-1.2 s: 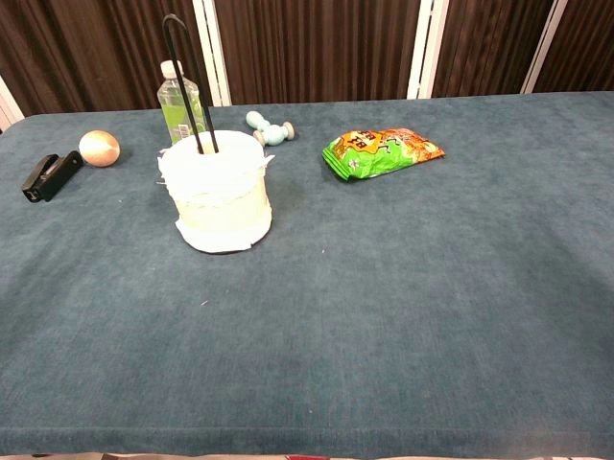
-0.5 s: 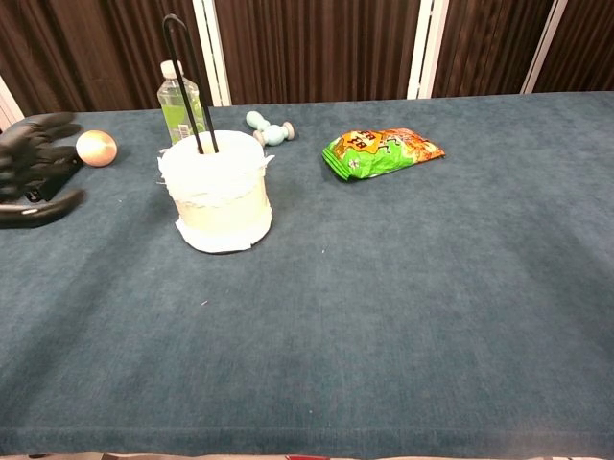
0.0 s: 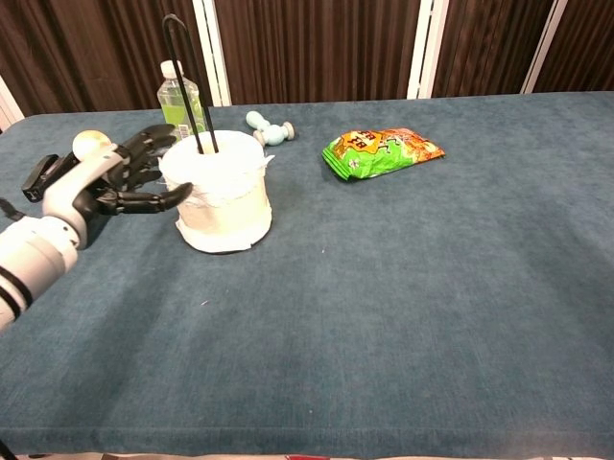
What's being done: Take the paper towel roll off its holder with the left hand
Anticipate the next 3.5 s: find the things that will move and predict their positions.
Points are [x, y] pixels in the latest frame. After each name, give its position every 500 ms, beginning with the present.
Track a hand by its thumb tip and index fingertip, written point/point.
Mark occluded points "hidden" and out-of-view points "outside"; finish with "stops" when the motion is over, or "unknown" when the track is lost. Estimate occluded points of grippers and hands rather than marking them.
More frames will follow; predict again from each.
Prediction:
white paper towel roll: [217, 192] [230, 191] [233, 191] [224, 100] hidden [71, 116] [82, 151] [96, 195]
black wire towel holder: [210, 152] [222, 152] [226, 152] [238, 149] stops
left robot hand: [191, 187]/[174, 126] [224, 187]/[205, 134] [227, 183]/[211, 138] [212, 91]/[190, 37] outside [54, 116]/[36, 52] outside outside

